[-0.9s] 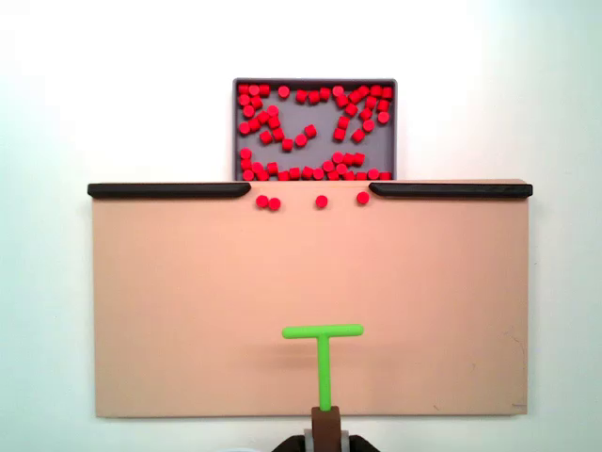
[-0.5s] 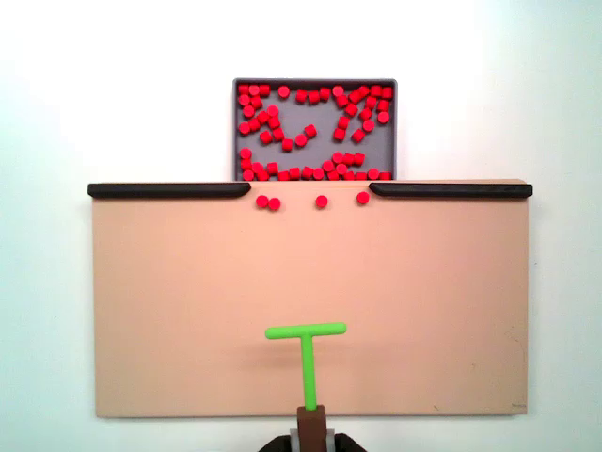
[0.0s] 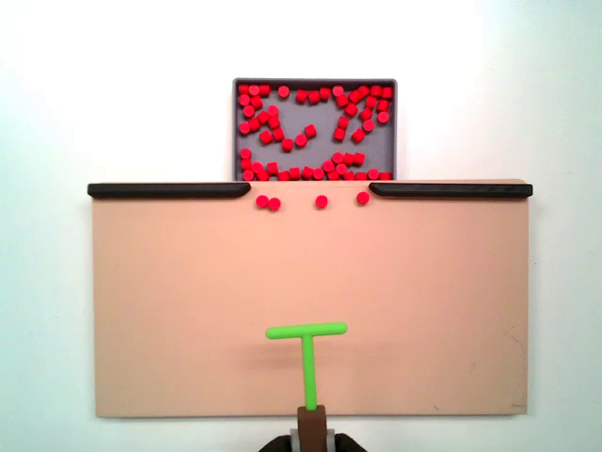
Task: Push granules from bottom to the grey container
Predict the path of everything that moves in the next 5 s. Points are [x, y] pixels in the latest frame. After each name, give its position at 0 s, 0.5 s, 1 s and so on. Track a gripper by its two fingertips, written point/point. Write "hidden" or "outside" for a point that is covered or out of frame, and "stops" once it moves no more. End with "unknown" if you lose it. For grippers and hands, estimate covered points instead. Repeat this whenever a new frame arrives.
green T-shaped pusher with brown handle: [309, 387] [309, 387] [309, 387] [309, 388] [313, 380] [317, 348] [310, 327] [307, 315] [306, 305] [305, 287] [306, 260]
black robot gripper: [294, 432]/[331, 431] [294, 432]/[331, 431] [294, 432]/[331, 431] [294, 432]/[331, 431] [298, 424]/[334, 423] [301, 388]/[334, 388] [294, 364]/[326, 364] [292, 351]/[324, 351] [292, 340]/[322, 339] [292, 322]/[322, 321] [293, 295]/[323, 293]

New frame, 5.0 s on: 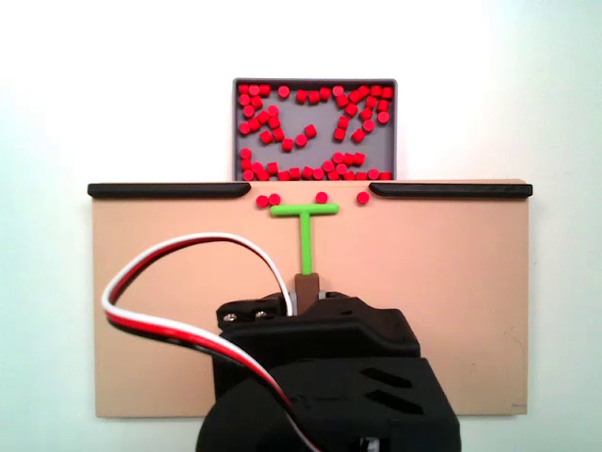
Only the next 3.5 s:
green T-shaped pusher with brown handle: [306, 260] [308, 225] [313, 190] [311, 239] [307, 326] [318, 374] [326, 382] [323, 381]
red cylindrical granule: [274, 200] [277, 168] [280, 156] stops
red cylindrical granule: [322, 198] [319, 140] [314, 135] stops
red cylindrical granule: [310, 131] [310, 113] stops
red cylindrical granule: [272, 169] [266, 149] stops
black robot gripper: [293, 295]/[323, 293] [294, 260]/[324, 259] [298, 225]/[328, 225] [293, 277]/[328, 278] [290, 367]/[326, 368] [300, 417]/[337, 418] [307, 424]/[344, 426] [303, 422]/[340, 424]

